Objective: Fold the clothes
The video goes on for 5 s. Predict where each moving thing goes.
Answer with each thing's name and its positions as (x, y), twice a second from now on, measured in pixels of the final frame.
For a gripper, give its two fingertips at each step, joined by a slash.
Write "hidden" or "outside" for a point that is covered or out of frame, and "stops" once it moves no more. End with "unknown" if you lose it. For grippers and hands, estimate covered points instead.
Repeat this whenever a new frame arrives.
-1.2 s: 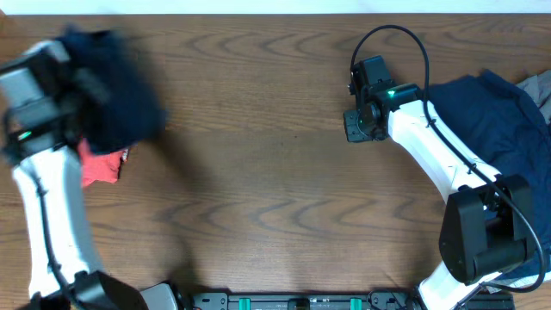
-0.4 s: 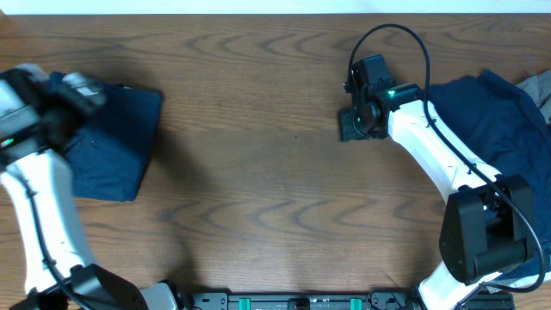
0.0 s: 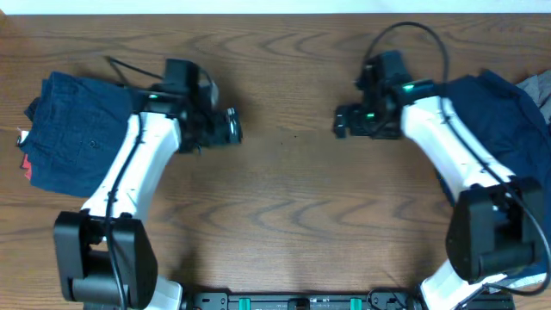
robot's left gripper: (201, 143)/(239, 135) (159, 158)/(205, 148) (125, 185)/(178, 177) (122, 192)/(175, 184) (122, 192)/(175, 184) (122, 191)/(175, 184) (122, 191)/(175, 184) (122, 191)/(175, 184) (122, 192)/(175, 184) (125, 207)/(169, 191) (131, 182)/(171, 169)
robot's right gripper: (337, 129)/(375, 131) (404, 111)/(448, 117) (438, 182)/(494, 192) (436, 216)/(493, 226) (436, 214)/(492, 224) (423, 177)/(473, 185) (408, 170)/(456, 173) stops

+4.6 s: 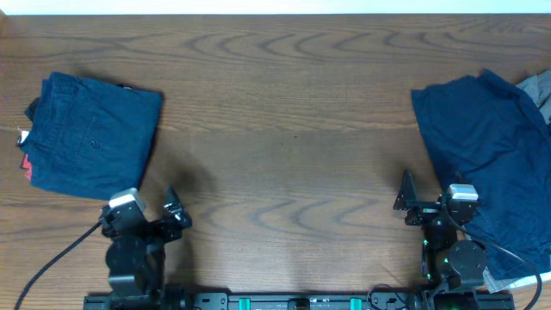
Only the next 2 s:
robot's left gripper: (129, 201)/(171, 186) (131, 183)/(172, 169) stops

